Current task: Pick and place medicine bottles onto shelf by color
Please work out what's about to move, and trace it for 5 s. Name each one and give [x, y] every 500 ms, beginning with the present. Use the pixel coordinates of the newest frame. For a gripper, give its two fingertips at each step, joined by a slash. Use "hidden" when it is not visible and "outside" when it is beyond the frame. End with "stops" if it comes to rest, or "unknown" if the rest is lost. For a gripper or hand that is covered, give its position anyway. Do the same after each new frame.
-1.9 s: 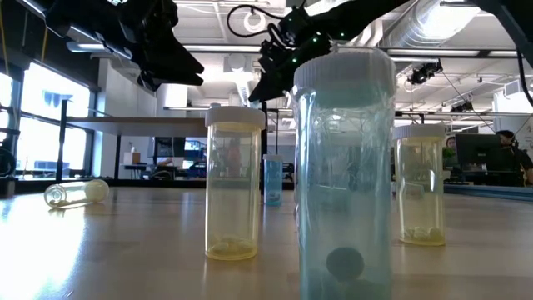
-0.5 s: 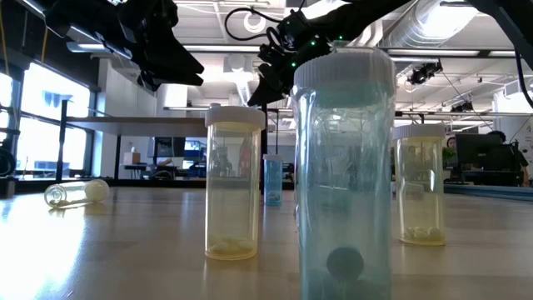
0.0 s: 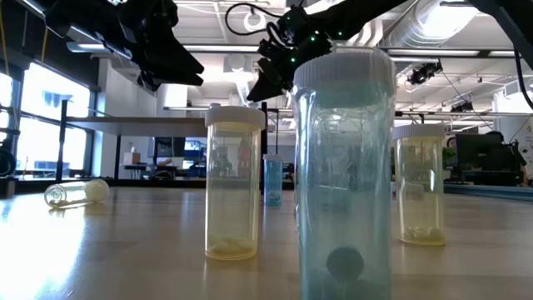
robot's left gripper: [203, 83]/[203, 73] [203, 83]/[203, 73] [198, 89]/[199, 80] [188, 103]/[190, 93] [174, 108]/[175, 96] [131, 124]/[136, 107] [102, 107]/[105, 82] [118, 27]/outside [120, 20]/outside [102, 75]/[107, 60] [81, 127]/[90, 123]
robot's right gripper: [247, 96]/[253, 98] [254, 91]/[259, 93] [278, 100]/[282, 103] [315, 96]/[316, 101] [341, 86]/[342, 91] [349, 103]/[350, 107] [345, 101]/[347, 106] [355, 104]/[357, 109] [361, 90]/[362, 95] [365, 92]/[367, 96] [367, 93]/[369, 97]

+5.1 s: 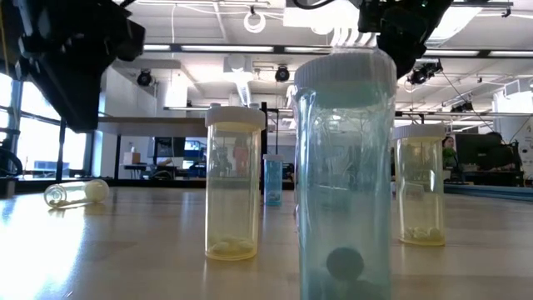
yellow pill bottle with white cap: [77, 193] [77, 193] [77, 193] [78, 193] [78, 193] [78, 193] [84, 193] [89, 194] [97, 185] [110, 179] [130, 152]
robot's left gripper: [84, 133]/[93, 130] [74, 164]/[84, 167] [68, 178]/[78, 182] [48, 205]/[55, 215] [50, 205]/[58, 215] [51, 206]/[58, 215] [54, 208]/[58, 214] [53, 209]/[55, 214] [66, 193]/[65, 196] [73, 187]/[70, 188] [102, 173]/[98, 171]

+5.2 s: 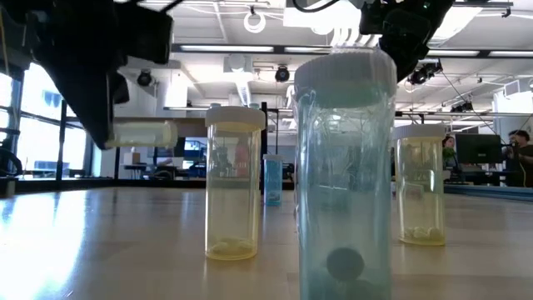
yellow pill bottle with white cap: [140, 135] [151, 65] [136, 92] [152, 81] [168, 69] [182, 49] [190, 45] [190, 48] [183, 46] [176, 44] [176, 41]
robot's left gripper: [109, 145]/[106, 140] [128, 79]/[126, 71] [117, 110]/[116, 102] [131, 116]/[131, 110] [154, 101]/[153, 95] [176, 73]/[174, 67] [185, 65]/[184, 61] [199, 68]/[201, 66] [188, 43]/[190, 39] [174, 57]/[179, 57] [173, 61]/[178, 62]
robot's right gripper: [370, 96]/[372, 99] [370, 96]/[372, 99] [368, 94]/[370, 98] [344, 75]/[347, 83] [299, 10]/[301, 21] outside outside outside outside outside [200, 6]/[204, 15]

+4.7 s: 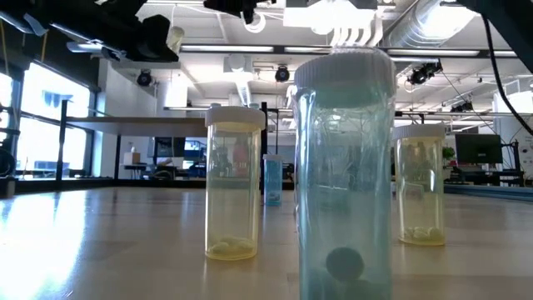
yellow pill bottle with white cap: [173, 43] [177, 39] [182, 35] [186, 31] [188, 25] [188, 22] [188, 22] [189, 21] [191, 19] [196, 19] [204, 39]
robot's left gripper: [173, 59]/[178, 59] [175, 62]/[179, 63] [181, 54]/[185, 56] [184, 49]/[188, 50] [187, 44]/[190, 45] [189, 39]/[192, 39] [189, 38]/[192, 38] [189, 38]/[192, 38] [186, 42]/[193, 41] [176, 50]/[186, 51] [175, 37]/[184, 37]
robot's right gripper: outside/[204, 1] [200, 14]/[204, 23] [196, 11]/[199, 20] outside/[190, 8] [187, 1]/[190, 11] [187, 2]/[190, 10] [187, 3]/[189, 9] [187, 3]/[189, 9] [187, 4]/[190, 10] [194, 3]/[197, 9] [202, 22]/[206, 26]

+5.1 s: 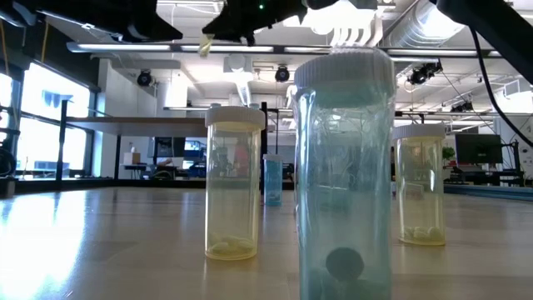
yellow pill bottle with white cap: [206, 44] [202, 45] [200, 43] [198, 43] [198, 43] [197, 43] [195, 43] [190, 53] [181, 80] [175, 98] hidden
robot's left gripper: [174, 38]/[183, 37] [173, 48]/[182, 47] [186, 50]/[194, 46] [194, 48]/[201, 43] [196, 48]/[203, 43] [200, 45]/[202, 42] [199, 45]/[202, 43] [191, 55]/[195, 53] [186, 83]/[192, 82] [169, 104]/[176, 103] [167, 114]/[174, 114]
robot's right gripper: [205, 31]/[209, 35] [201, 27]/[203, 32] [195, 22]/[198, 27] [196, 25]/[198, 31] [194, 21]/[196, 27] [194, 21]/[196, 27] [193, 17]/[196, 26] outside/[206, 4] outside stops

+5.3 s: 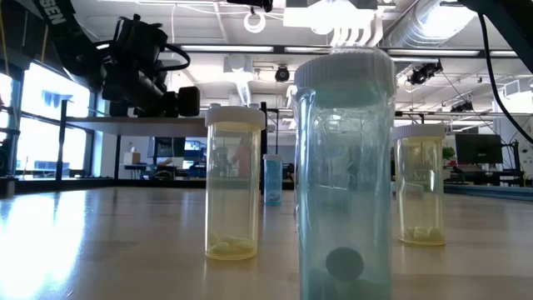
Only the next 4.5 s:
robot's left gripper: [167, 118]/[174, 118] [168, 119]/[176, 119] [168, 119]/[177, 119] [169, 120]/[179, 120] [170, 120]/[180, 120] [170, 118]/[184, 118] [170, 115]/[184, 116] [172, 116]/[186, 116] [177, 111]/[191, 111] [198, 68]/[208, 63]

